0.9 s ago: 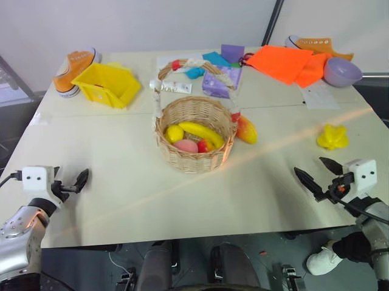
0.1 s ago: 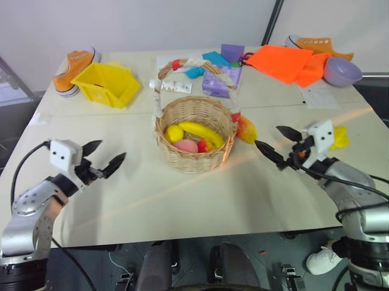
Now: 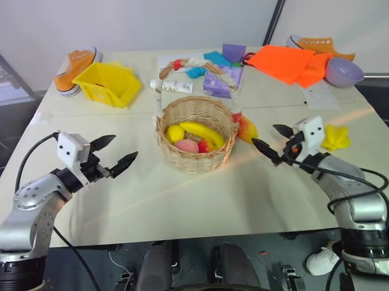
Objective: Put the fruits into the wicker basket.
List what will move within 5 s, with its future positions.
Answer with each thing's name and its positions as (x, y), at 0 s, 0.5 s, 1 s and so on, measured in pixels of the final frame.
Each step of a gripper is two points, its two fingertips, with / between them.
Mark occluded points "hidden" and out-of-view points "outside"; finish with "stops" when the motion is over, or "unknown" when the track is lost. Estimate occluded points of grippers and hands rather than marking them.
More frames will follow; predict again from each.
red and yellow mango: (245, 129) (248, 125) (263, 135) (243, 147) (199, 123) (203, 119) (206, 115) (207, 115) (208, 115) (206, 115) (203, 115)
yellow starfruit: (333, 137) (333, 137) (333, 137) (328, 135) (334, 137) (335, 137) (337, 138) (291, 135) (245, 133) (201, 127) (186, 126)
left gripper: (138, 152)/(116, 135) (162, 162)/(144, 139) (172, 166)/(155, 141) (163, 162)/(146, 139) (174, 162)/(157, 138) (203, 168)/(187, 139) (225, 173)/(211, 141) (205, 165)/(190, 136) (185, 157)/(170, 131) (178, 153)/(161, 128) (183, 152)/(166, 126)
right gripper: (252, 138)/(272, 126) (244, 134)/(262, 123) (254, 144)/(269, 133) (237, 162)/(252, 141) (203, 140)/(220, 116) (270, 141)/(288, 127) (323, 138)/(342, 133) (278, 137)/(298, 126) (234, 136)/(254, 118) (196, 136)/(215, 110) (206, 123)/(226, 102)

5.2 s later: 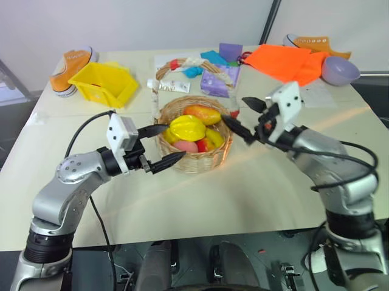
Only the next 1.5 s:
red and yellow mango: (202, 115) (243, 111) (340, 107) (339, 107)
yellow starfruit: (187, 128) (228, 119) (319, 104) (317, 104)
wicker basket: (194, 126) (236, 118) (326, 105) (325, 105)
left gripper: (186, 152)/(169, 126) (189, 154)/(173, 129) (188, 154)/(172, 130) (164, 153)/(145, 136)
right gripper: (221, 115)/(242, 99) (269, 104)/(276, 103) (356, 119)/(364, 116) (328, 156)/(353, 151)

